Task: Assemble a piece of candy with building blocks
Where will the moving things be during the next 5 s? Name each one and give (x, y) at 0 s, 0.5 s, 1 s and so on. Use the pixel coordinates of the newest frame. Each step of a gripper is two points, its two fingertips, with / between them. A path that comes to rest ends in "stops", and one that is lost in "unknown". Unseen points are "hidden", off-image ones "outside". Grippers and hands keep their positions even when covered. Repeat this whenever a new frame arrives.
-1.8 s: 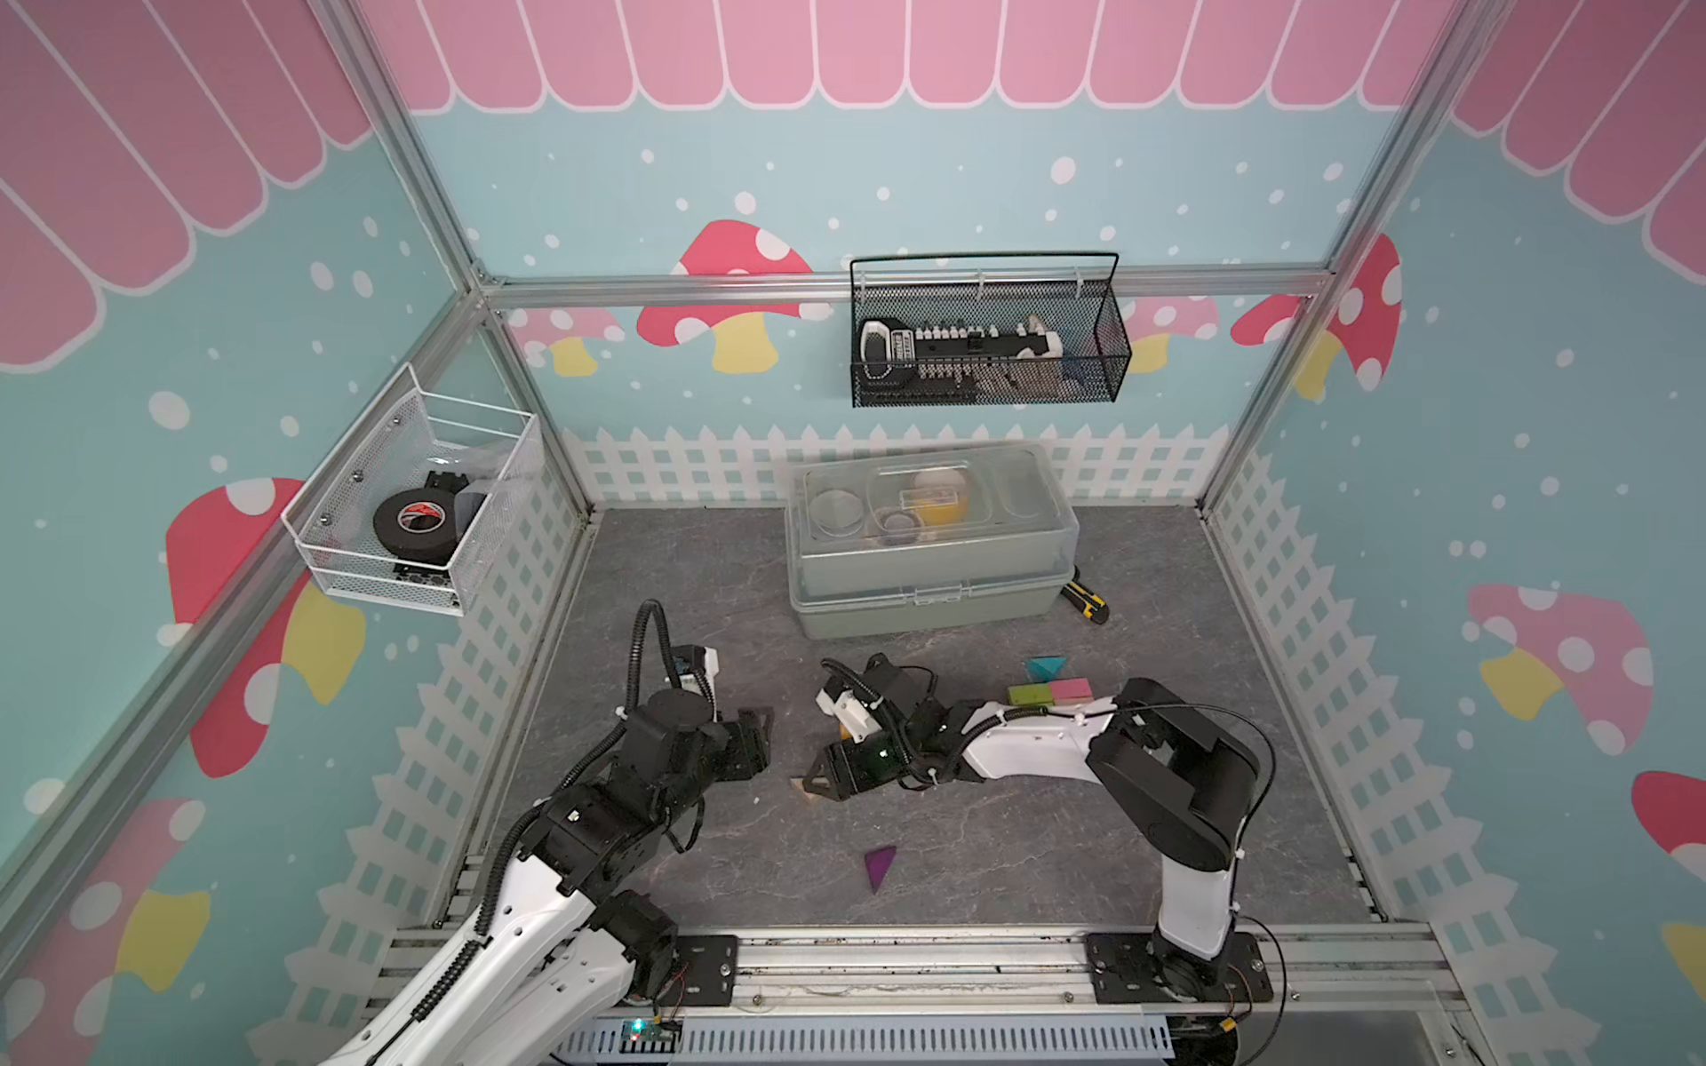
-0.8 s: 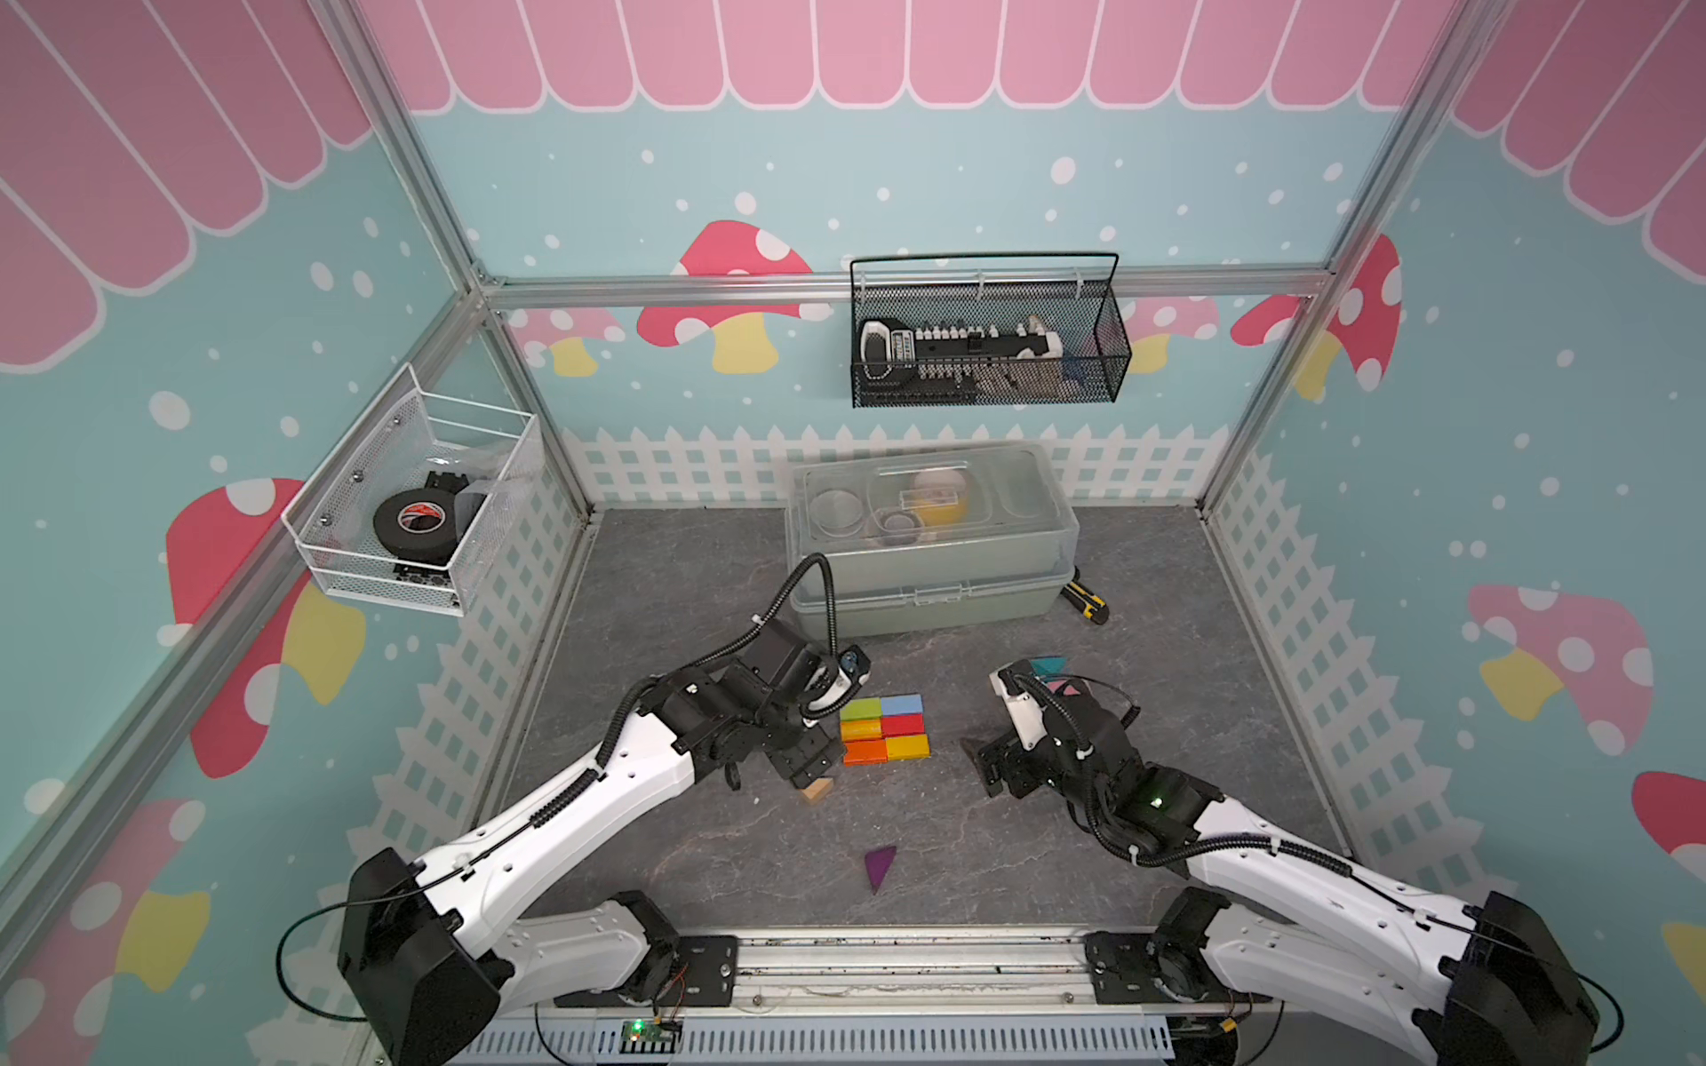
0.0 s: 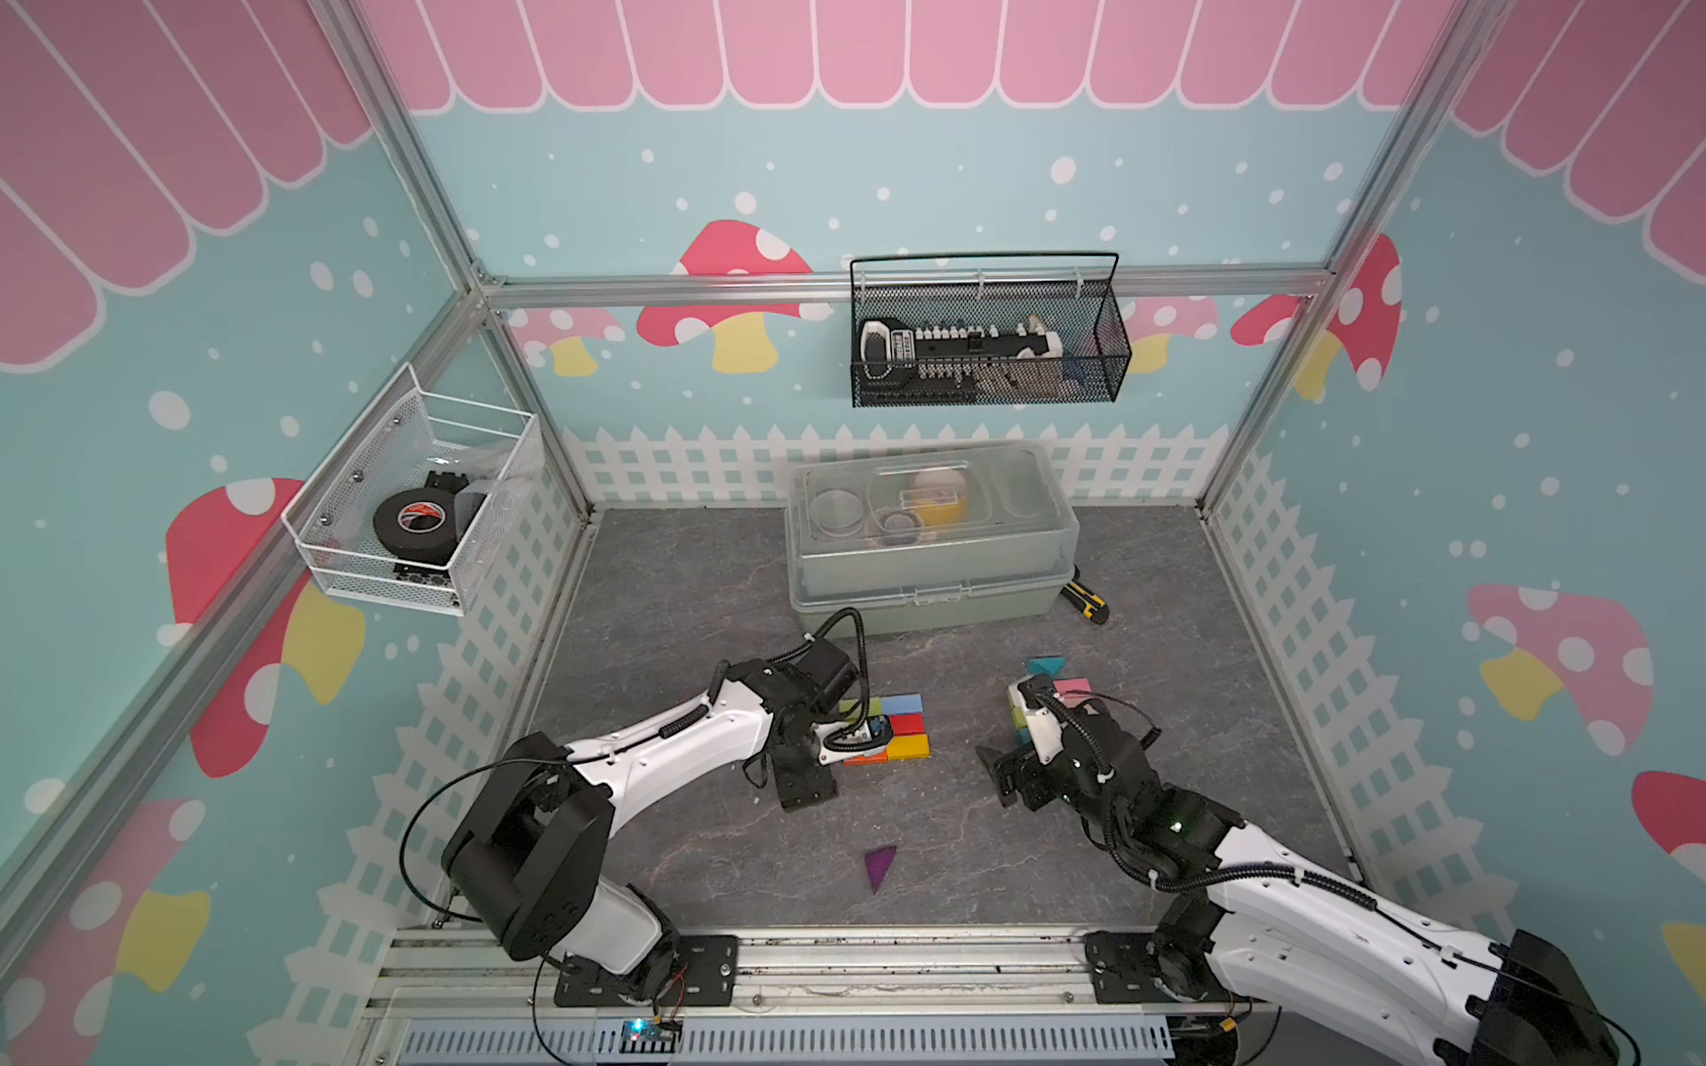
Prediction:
robot's left gripper: (809, 751)/(819, 801) (804, 760)/(812, 806) (807, 773)/(812, 807) (809, 782)/(812, 799) (836, 721)/(839, 738) (880, 664)/(882, 681) (884, 665)/(886, 680) (880, 667)/(881, 682) (881, 678)/(882, 693) stops

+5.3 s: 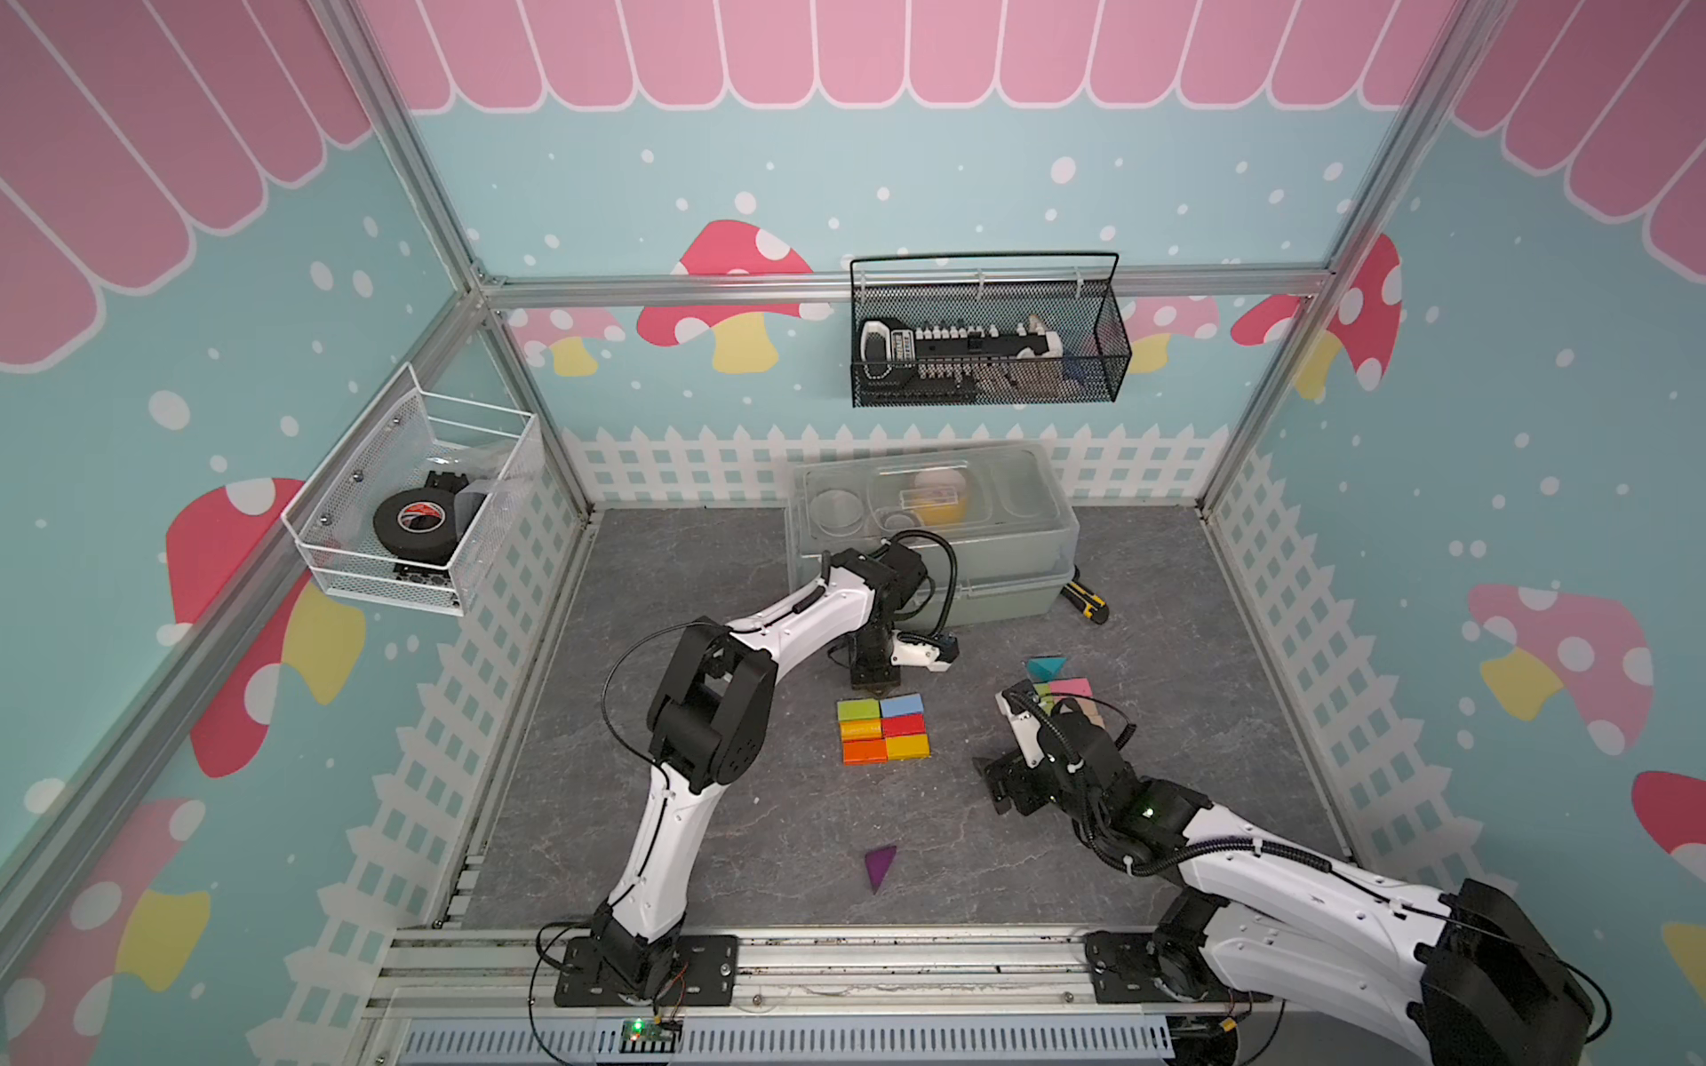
robot's left gripper: (879, 675)/(880, 696) (876, 641)/(883, 666) (803, 695)/(821, 701) (806, 713)/(815, 713) (819, 711)/(827, 711) (831, 717)/(839, 718) (831, 719)/(841, 720) (825, 718)/(834, 719) (831, 731)/(840, 732) (832, 734)/(841, 735) (795, 712)/(811, 714)
robot's right gripper: (976, 760)/(1032, 729) (976, 758)/(1032, 728) (952, 709)/(998, 686) (939, 705)/(977, 688) (940, 709)/(975, 694) (930, 712)/(964, 697) (928, 713)/(962, 698) (933, 715)/(966, 700) (932, 717)/(966, 702) (932, 717)/(965, 702) (938, 709)/(974, 689)

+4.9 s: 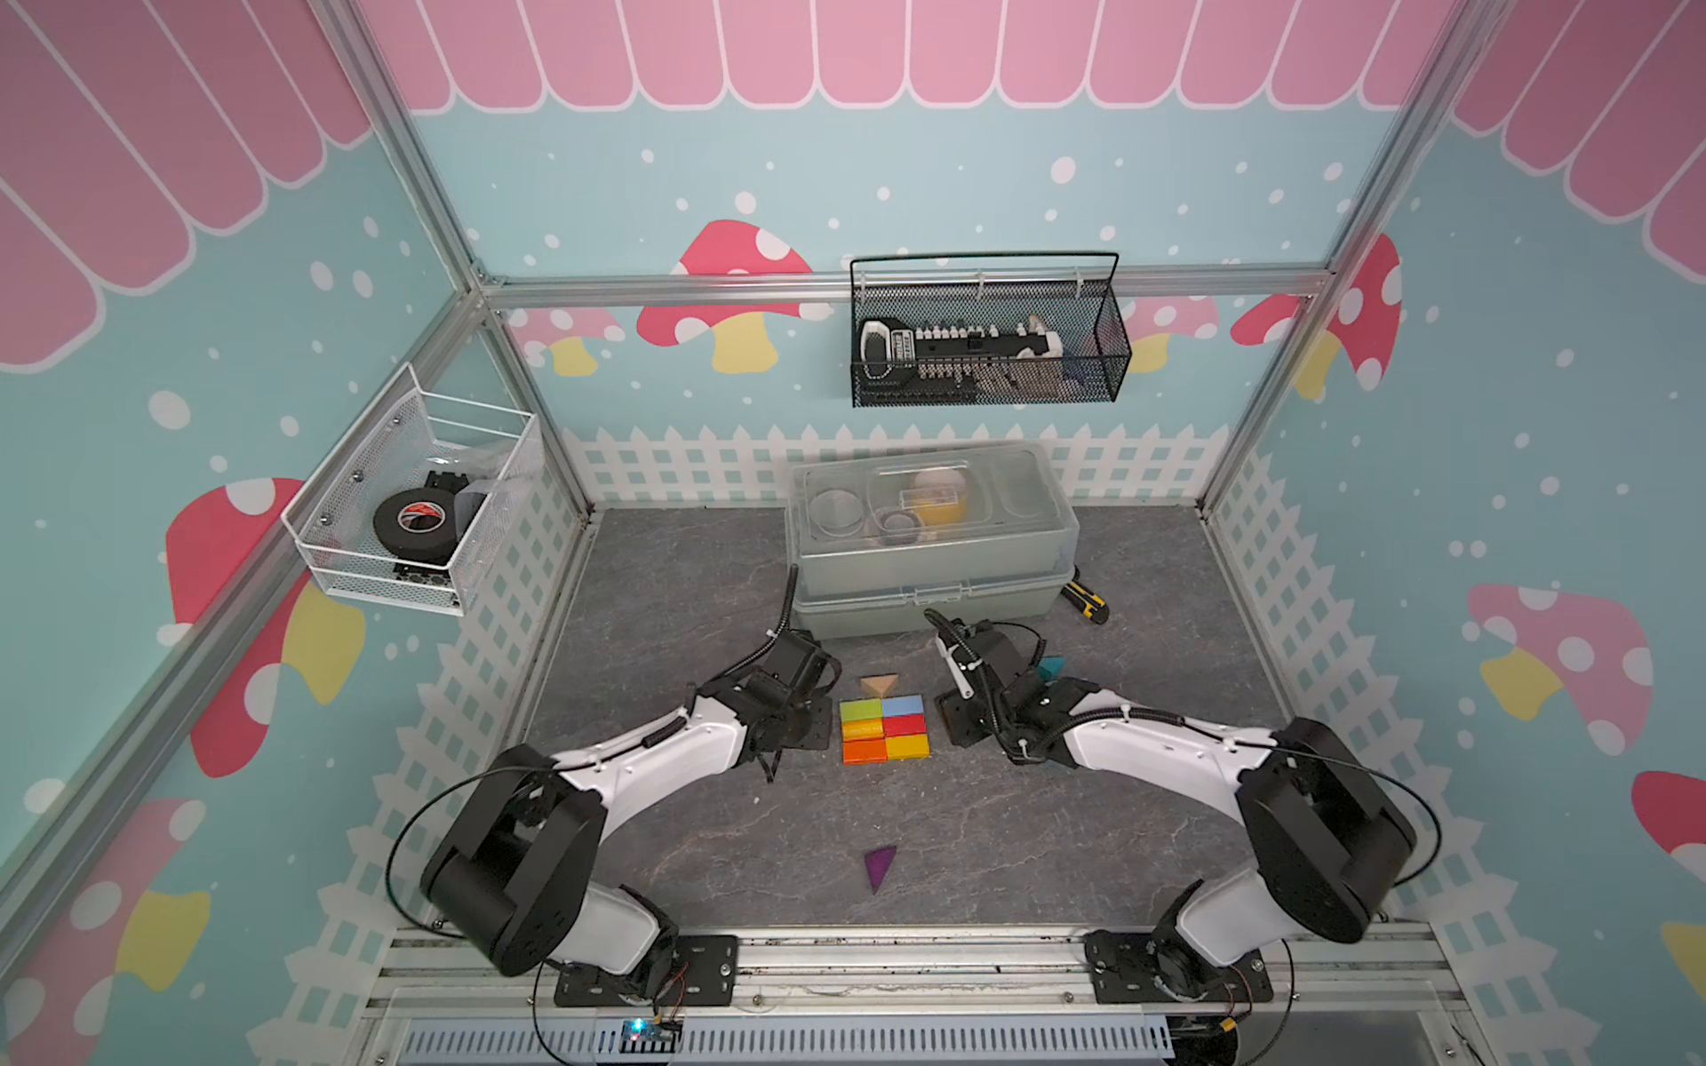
purple triangle block: (877, 866) (877, 866) (877, 866) (877, 866) hidden hidden hidden (882, 838) (890, 798) (888, 790) (886, 785)
robot's left gripper: (806, 719)/(819, 720) (740, 688)/(780, 689) (683, 695)/(737, 694) stops
robot's right gripper: (940, 708)/(976, 691) (914, 784)/(927, 728) (918, 848)/(893, 794) (899, 874)/(870, 835) (894, 884)/(865, 848) (888, 879)/(868, 854) (880, 872)/(868, 855) (880, 830)/(876, 812) (894, 797)/(893, 779) stops

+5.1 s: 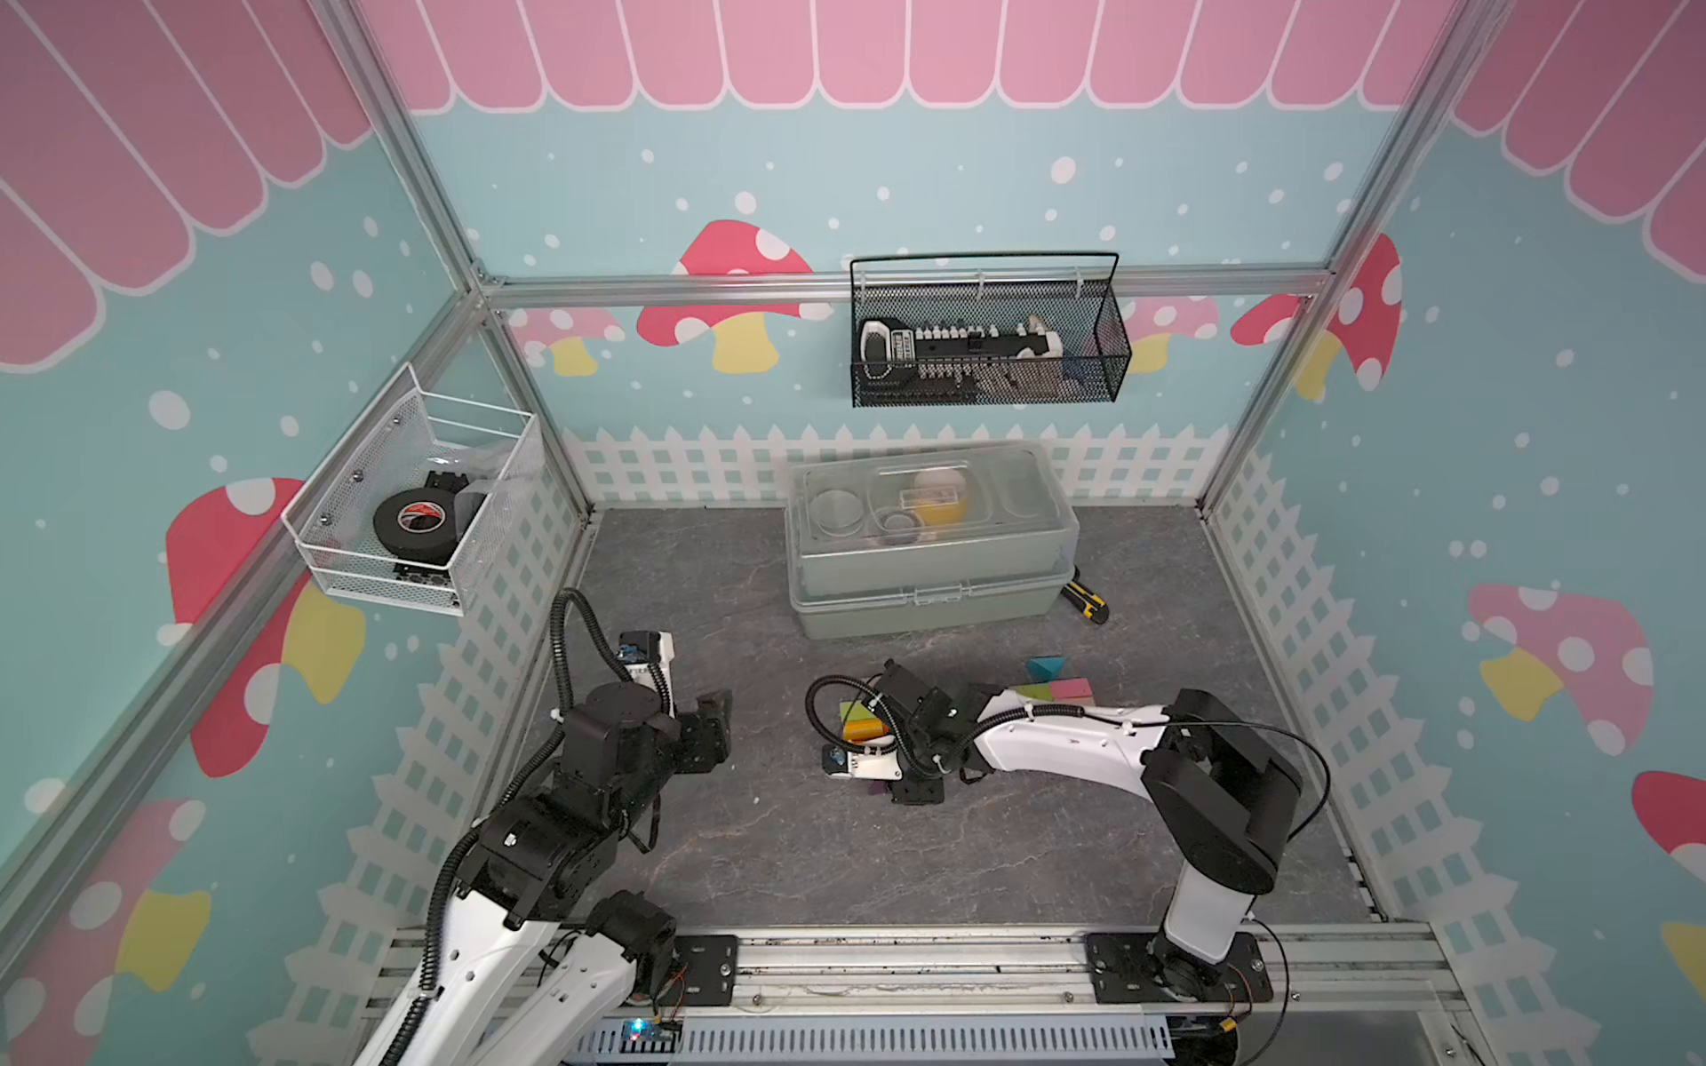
robot's left gripper: (673, 698)/(729, 695) (673, 698)/(729, 695) (673, 698)/(729, 695) (673, 698)/(729, 696) (673, 698)/(729, 696) (673, 698)/(729, 696) (673, 698)/(729, 696) (673, 698)/(729, 696) (673, 698)/(729, 696) (661, 682)/(719, 669) (621, 697)/(680, 681)
robot's right gripper: (890, 785)/(889, 768) (890, 782)/(890, 763) (889, 782)/(888, 757) (888, 784)/(888, 755) (885, 787)/(885, 758) (884, 783)/(883, 765) (886, 776)/(886, 760) (888, 775)/(888, 757) (887, 788)/(888, 744) (921, 720)/(949, 674) (1104, 667)/(1167, 666)

